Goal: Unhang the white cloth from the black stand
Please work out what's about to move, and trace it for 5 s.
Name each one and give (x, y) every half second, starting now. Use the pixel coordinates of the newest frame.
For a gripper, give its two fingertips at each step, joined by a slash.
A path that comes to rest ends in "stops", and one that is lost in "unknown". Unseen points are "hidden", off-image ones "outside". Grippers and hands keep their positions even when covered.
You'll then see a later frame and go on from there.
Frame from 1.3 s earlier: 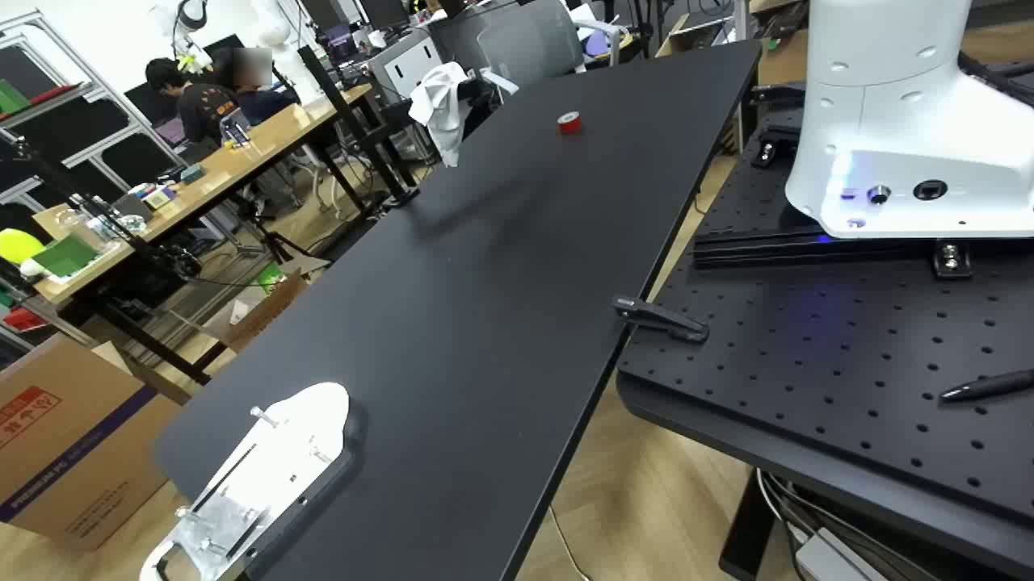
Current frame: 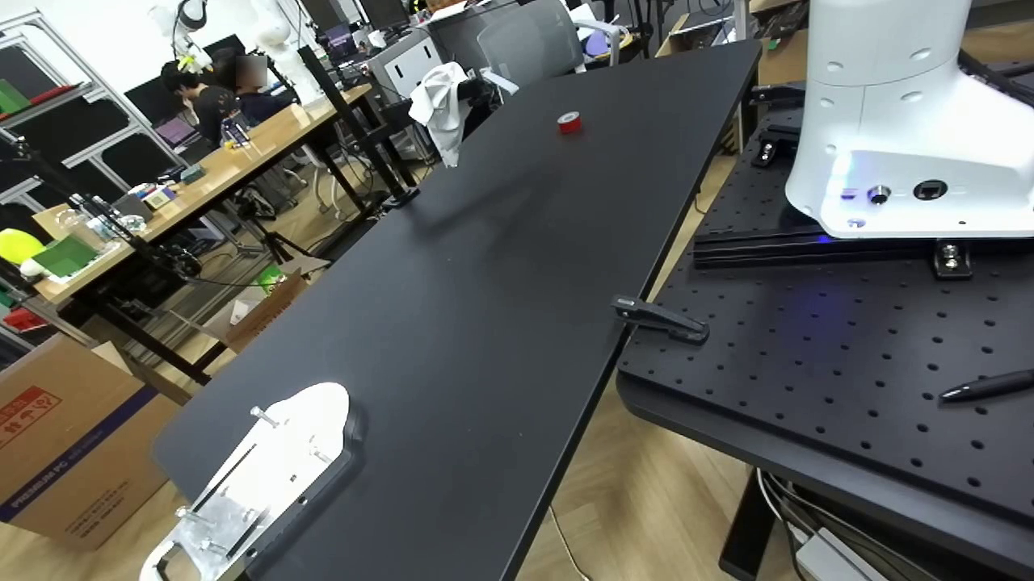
white cloth: (439, 110) (439, 110) (439, 110) (439, 110) (439, 110) (440, 111) (441, 113) (444, 112) (444, 111) (451, 146) (463, 191)
black robot gripper: outside outside outside outside (406, 74)/(448, 42) (417, 77)/(449, 52) (433, 80)/(450, 66) (438, 76)/(445, 71) (422, 83)/(430, 79) (426, 128)/(434, 123) (437, 168)/(445, 163)

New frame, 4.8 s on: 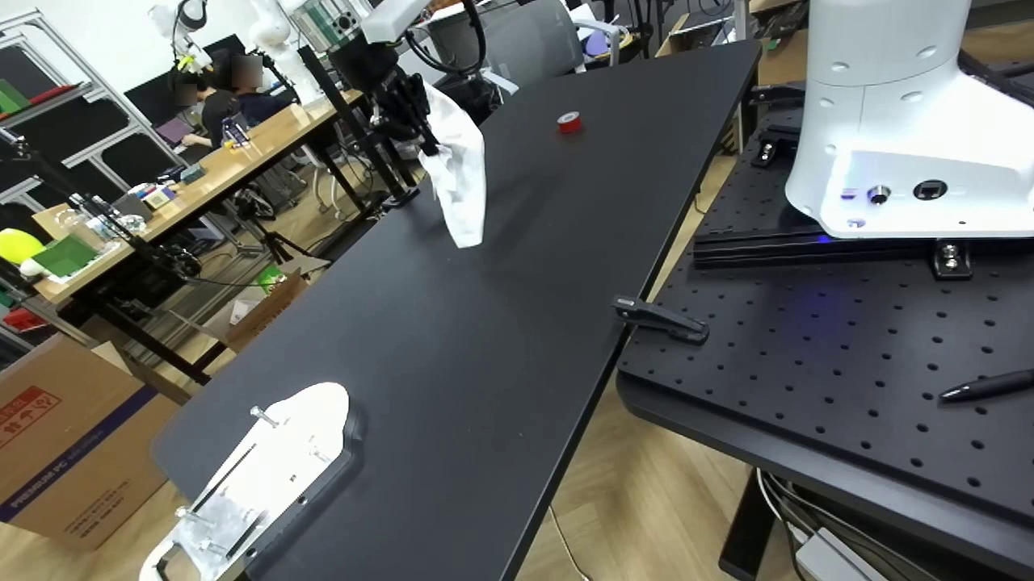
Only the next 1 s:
white cloth: (456, 166) (474, 225) (478, 242)
black robot gripper: (428, 155)/(436, 150) (449, 186)/(457, 180) (439, 187)/(451, 163)

